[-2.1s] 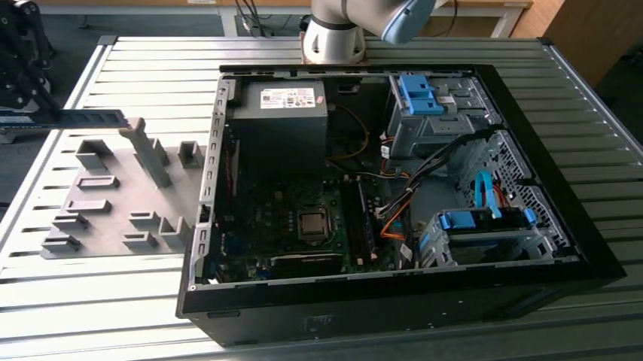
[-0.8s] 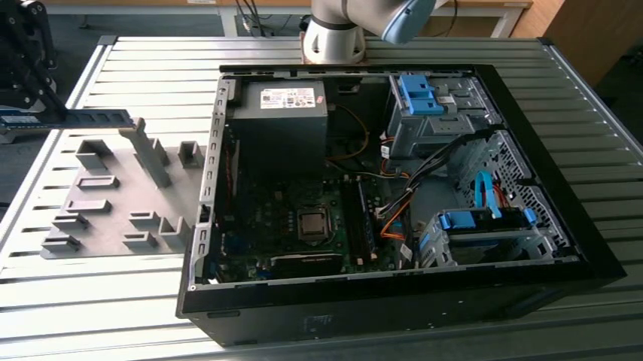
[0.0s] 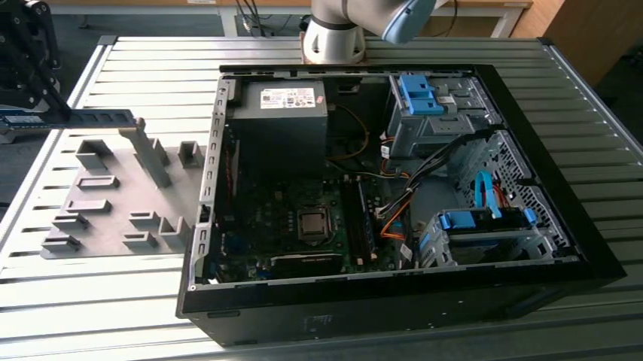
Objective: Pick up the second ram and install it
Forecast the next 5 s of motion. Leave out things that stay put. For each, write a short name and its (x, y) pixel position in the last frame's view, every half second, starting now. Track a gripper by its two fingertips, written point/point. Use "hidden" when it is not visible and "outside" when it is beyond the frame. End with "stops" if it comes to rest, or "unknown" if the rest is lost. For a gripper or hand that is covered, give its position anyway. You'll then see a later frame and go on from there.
blue RAM stick: (65, 119) (68, 119) (70, 119) (72, 119) (74, 119) (77, 119) (79, 118) (81, 118) stops
gripper: (64, 127)/(62, 130) (66, 127)/(64, 130) (68, 127)/(67, 130) (70, 127)/(69, 130) (72, 127)/(71, 130) (75, 127)/(73, 130) (77, 127)/(75, 130) (79, 127)/(78, 129) stops

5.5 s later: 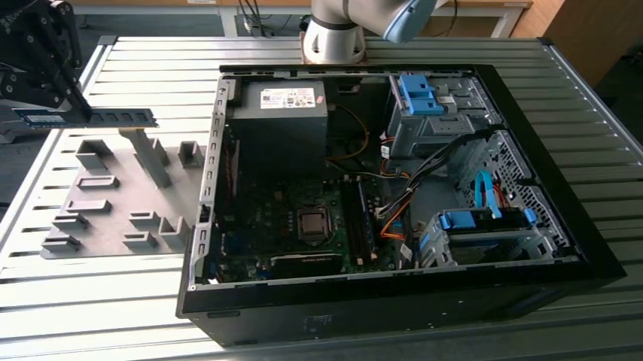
blue RAM stick: (86, 118) (88, 118) (93, 118) (99, 118) (104, 117) (109, 117) (115, 117) (120, 117) (125, 117) (130, 117) (134, 116)
gripper: (84, 127)/(83, 129) (85, 127)/(84, 129) (91, 126)/(89, 129) (96, 126)/(94, 129) (100, 126)/(99, 129) (105, 126)/(104, 129) (110, 126)/(109, 128) (115, 126)/(114, 128) (119, 125)/(118, 128) (124, 125)/(124, 128) (129, 125)/(128, 128)

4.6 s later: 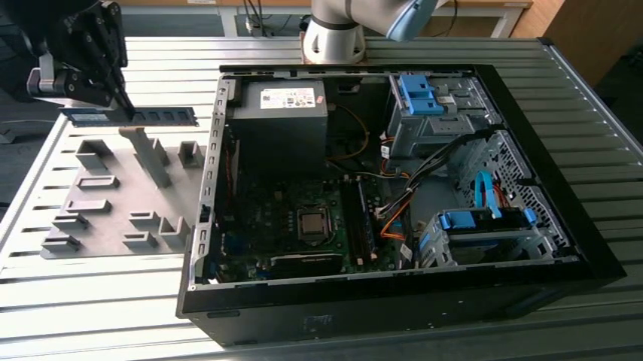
blue RAM stick: (131, 116) (135, 116) (139, 116) (143, 116) (147, 116) (152, 116) (156, 116) (161, 115) (165, 115) (170, 115) (174, 115)
gripper: (126, 125)/(125, 128) (130, 125)/(129, 128) (134, 125)/(133, 127) (138, 125)/(137, 127) (141, 125)/(141, 127) (146, 124)/(145, 127) (150, 124)/(149, 127) (155, 124)/(155, 127) (160, 124)/(159, 127) (164, 124)/(163, 126) (169, 124)/(168, 126)

